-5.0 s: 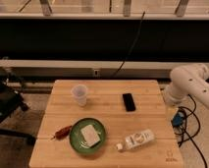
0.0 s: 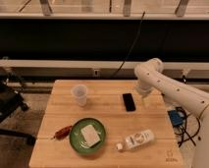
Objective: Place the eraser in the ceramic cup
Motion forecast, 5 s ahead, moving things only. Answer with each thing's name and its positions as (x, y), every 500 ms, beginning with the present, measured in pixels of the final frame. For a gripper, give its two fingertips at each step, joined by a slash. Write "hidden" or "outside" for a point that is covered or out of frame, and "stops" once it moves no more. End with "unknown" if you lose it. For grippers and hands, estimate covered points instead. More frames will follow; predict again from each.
robot's right gripper: (146, 108)/(134, 92) (146, 108)/(133, 93) (145, 109)/(132, 94) (145, 108)/(131, 94) (143, 107)/(126, 95) (141, 104)/(122, 95) (139, 100)/(120, 95) (139, 99)/(119, 95) (139, 99)/(119, 97) (138, 101)/(120, 99) (139, 101)/(121, 99)

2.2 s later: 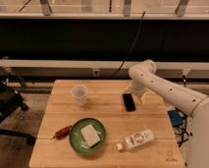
black eraser: (129, 102) (129, 102) (129, 102) (129, 102) (129, 102) (129, 102) (130, 103) (131, 103) (130, 103) (127, 102) (119, 101)
robot's right gripper: (142, 106)/(125, 95) (140, 102)/(121, 95) (139, 99)/(119, 95) (139, 99)/(119, 96) (138, 100)/(119, 98) (139, 101)/(120, 99) (138, 101)/(123, 99) (133, 101)/(129, 100) (132, 101)/(130, 101) (129, 99)/(128, 99) (121, 98)/(120, 97)

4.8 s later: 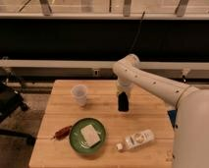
black eraser: (123, 102) (113, 99) (103, 96) (95, 93) (88, 89) (82, 86) (77, 85) (77, 83) (77, 83) (78, 83) (79, 88)
robot's right gripper: (125, 98)/(124, 98) (115, 95)/(113, 95) (105, 92)/(103, 92) (96, 90)/(94, 90) (89, 86)/(87, 86) (81, 83)/(80, 83) (78, 82)/(76, 82) (77, 79)/(76, 79) (78, 79)/(76, 79) (83, 80)/(71, 80) (89, 80)/(69, 80)

